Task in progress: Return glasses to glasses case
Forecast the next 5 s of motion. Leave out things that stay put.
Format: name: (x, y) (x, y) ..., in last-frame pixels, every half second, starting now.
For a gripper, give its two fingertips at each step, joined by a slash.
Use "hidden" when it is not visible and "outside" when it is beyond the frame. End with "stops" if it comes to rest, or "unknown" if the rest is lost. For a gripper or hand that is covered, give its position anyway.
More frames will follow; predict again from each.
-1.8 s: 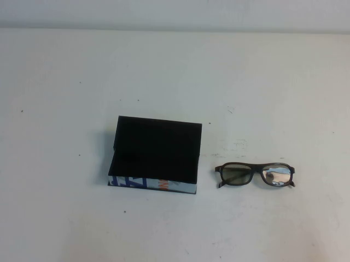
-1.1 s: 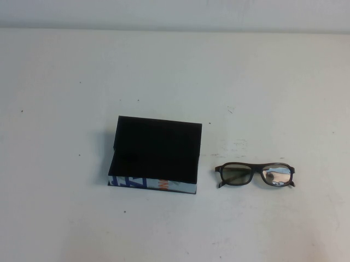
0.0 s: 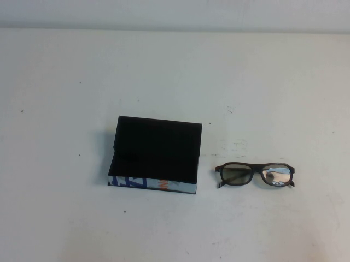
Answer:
robot's right gripper: outside outside outside outside outside outside outside (323, 207)/(323, 207) (266, 190)/(268, 186) (254, 170)/(252, 151) (257, 174)/(254, 156)

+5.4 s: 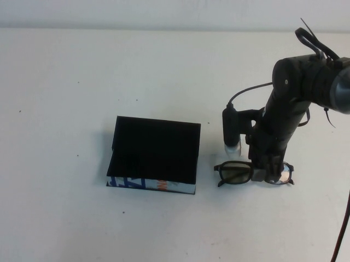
dark-framed glasses: (254, 173) (255, 170) (255, 166) (236, 164) (185, 162) (156, 162) (156, 164) (156, 166) (156, 169) stops
robot's right gripper: (256, 179)/(253, 162) (255, 178)/(252, 163) (260, 181)/(260, 178) (224, 162)/(224, 158) (151, 162)/(152, 158) (153, 162)/(153, 159) (156, 165)/(156, 161) (156, 171)/(156, 168) (156, 175)/(157, 172) (155, 179)/(156, 171) (150, 175)/(151, 167)

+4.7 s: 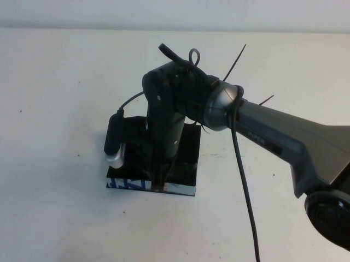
robot's left gripper: outside outside outside outside outside outside outside outside outside (89, 190)/(89, 190) (140, 193)/(140, 193)
robot's right gripper: (154, 179)/(155, 171) (153, 173)/(154, 165) (153, 170)/(153, 168) (150, 172)/(150, 170) (151, 173)/(152, 166) (152, 163)/(154, 145) (160, 107)/(160, 106) (160, 109)/(160, 109) (178, 100)/(178, 100) (188, 94)/(188, 94) (179, 89)/(179, 89)

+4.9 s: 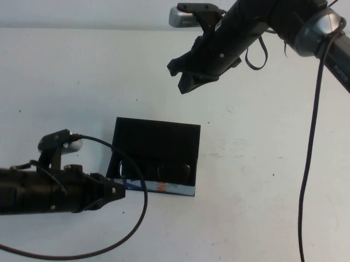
black glasses case with printed side: (155, 156) (155, 156) (154, 157) (153, 157) (152, 164) (149, 174) stops
robot's left gripper: (135, 191)/(135, 191) (145, 192)/(145, 192) (146, 193)/(146, 193) (146, 193)/(146, 193) (147, 193)/(147, 193) (143, 193)/(143, 193) (112, 173)/(112, 173) (47, 134)/(47, 134) outside outside outside
robot's right gripper: (183, 89)/(183, 89) (172, 96)/(172, 96) (170, 117)/(170, 117) (163, 117)/(163, 117) (159, 122)/(159, 122) (154, 164)/(154, 164) (161, 173)/(161, 173) (160, 175)/(160, 175) (176, 137)/(176, 137) (309, 220)/(309, 220) outside

